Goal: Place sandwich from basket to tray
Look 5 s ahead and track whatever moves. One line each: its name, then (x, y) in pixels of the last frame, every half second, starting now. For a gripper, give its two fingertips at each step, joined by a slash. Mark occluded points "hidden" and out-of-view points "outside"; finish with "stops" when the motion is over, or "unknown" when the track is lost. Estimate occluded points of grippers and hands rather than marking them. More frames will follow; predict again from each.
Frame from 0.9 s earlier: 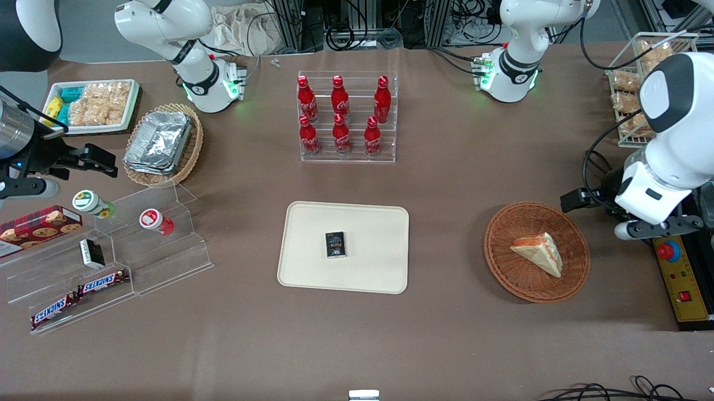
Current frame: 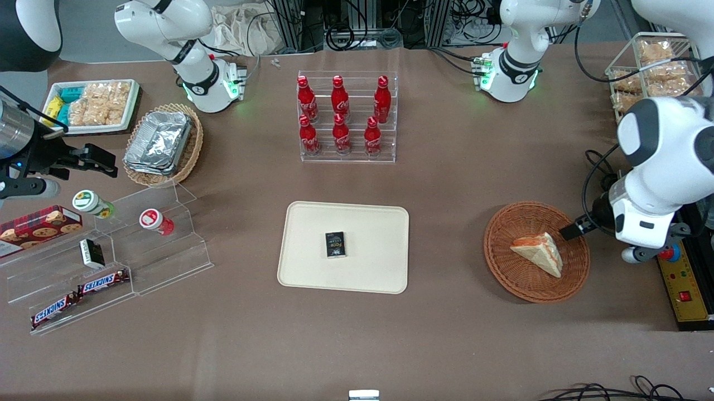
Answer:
wrapped triangular sandwich: (539, 253) (539, 253) (539, 253) (539, 253) (539, 253) (545, 248) (552, 242) (504, 244) (428, 255) hidden hidden
gripper: (567, 240)/(597, 223) (553, 254)/(573, 231) (547, 259)/(564, 235) (544, 267)/(558, 242) (535, 271)/(549, 246) (537, 269)/(543, 258) (553, 254)/(557, 248) (529, 239)/(535, 236) (427, 255)/(433, 254) (395, 251)/(401, 252) (390, 248)/(397, 248)

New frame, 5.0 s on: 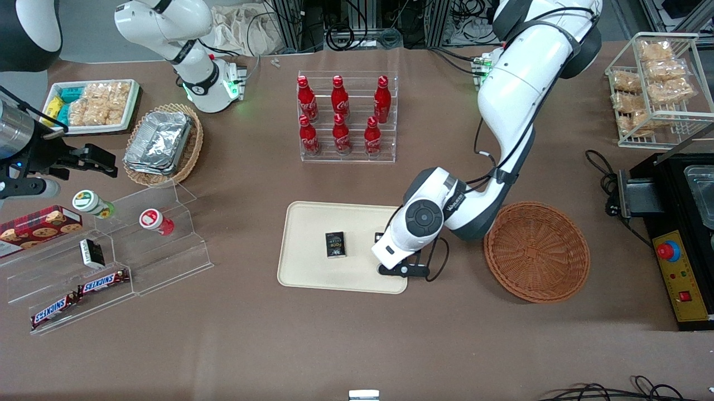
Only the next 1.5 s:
gripper: (391, 248)/(398, 249) (379, 249)/(405, 249) (425, 252)/(460, 247) (510, 233)/(546, 220)

